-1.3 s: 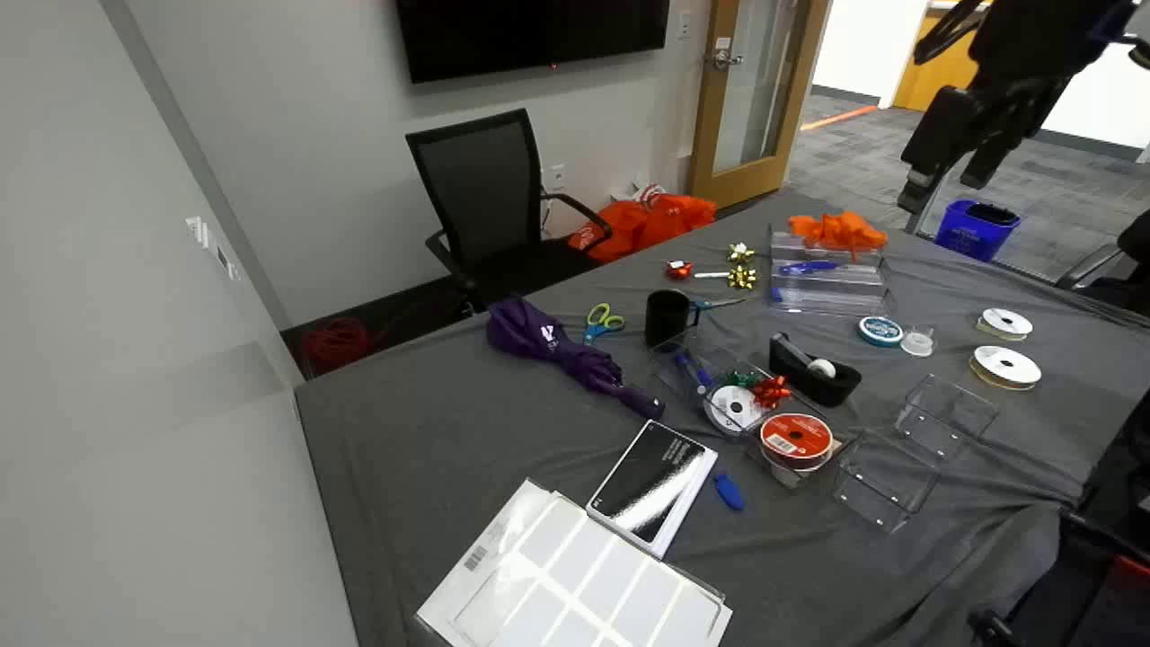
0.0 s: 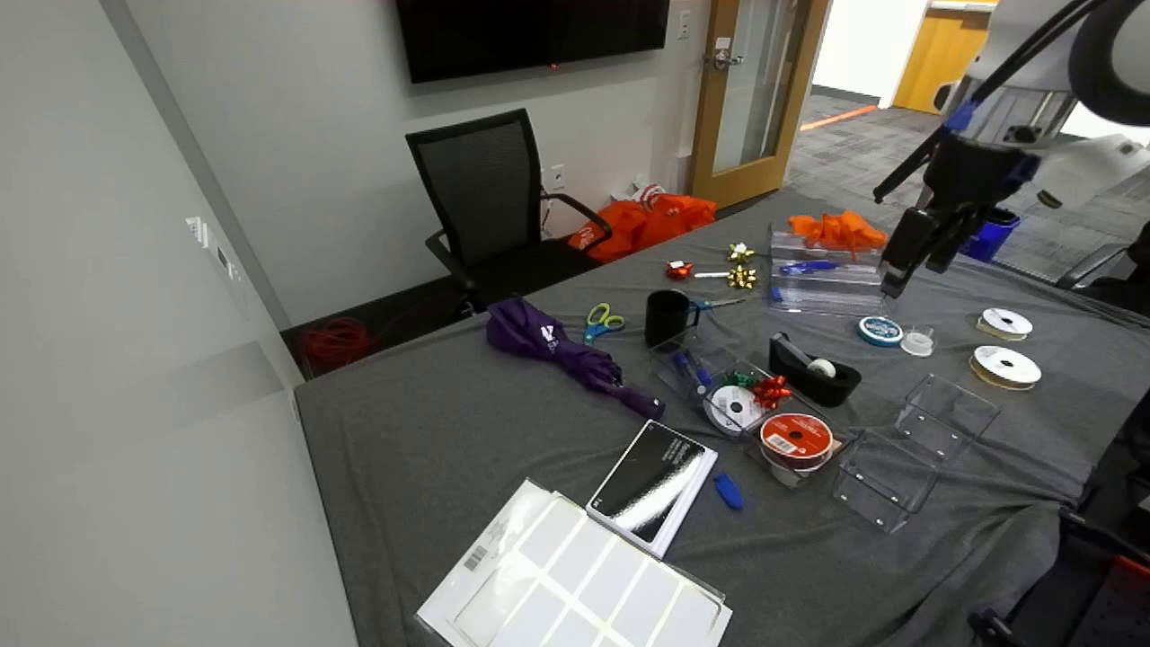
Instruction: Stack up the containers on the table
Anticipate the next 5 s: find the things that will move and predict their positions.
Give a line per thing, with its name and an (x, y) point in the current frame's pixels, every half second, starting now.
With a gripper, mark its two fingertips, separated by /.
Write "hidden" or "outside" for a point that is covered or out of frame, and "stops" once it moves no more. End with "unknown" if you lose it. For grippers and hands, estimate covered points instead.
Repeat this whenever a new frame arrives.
gripper: (931, 265)/(890, 287) (956, 296)/(931, 324) (955, 301)/(931, 330) (943, 336)/(919, 365) (938, 370)/(916, 402) (940, 386)/(919, 419) (929, 401)/(911, 427) (917, 413)/(910, 421) (910, 415)/(909, 416) (911, 408)/(910, 410) (918, 404)/(917, 405)

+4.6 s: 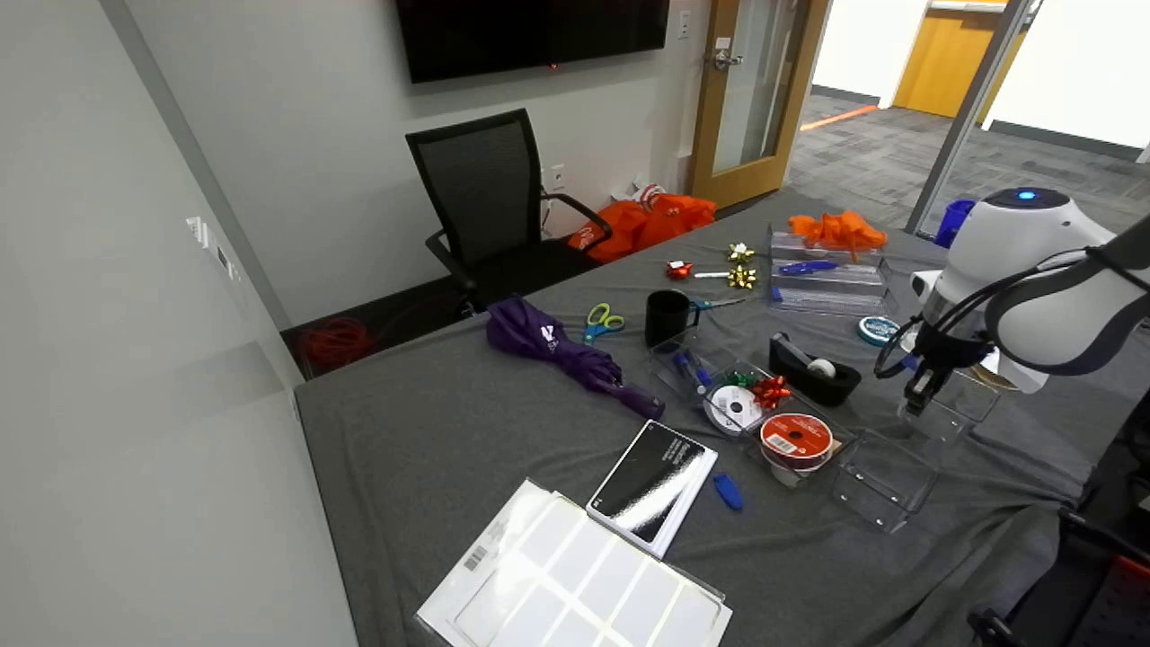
clear plastic container: (947, 403) (948, 408) (948, 413) (945, 423) (934, 439) (920, 449) (909, 458) (905, 462) (898, 465) (892, 471) (889, 475)
gripper: (913, 407)/(912, 409) (917, 403)/(916, 405) (915, 407)/(915, 409) (903, 423)/(902, 425) (893, 438)/(892, 440) (877, 444)/(875, 446) (870, 453)/(869, 455) (869, 451)/(868, 453) (864, 454)/(863, 456) (859, 459)/(857, 462) (866, 447)/(850, 471)

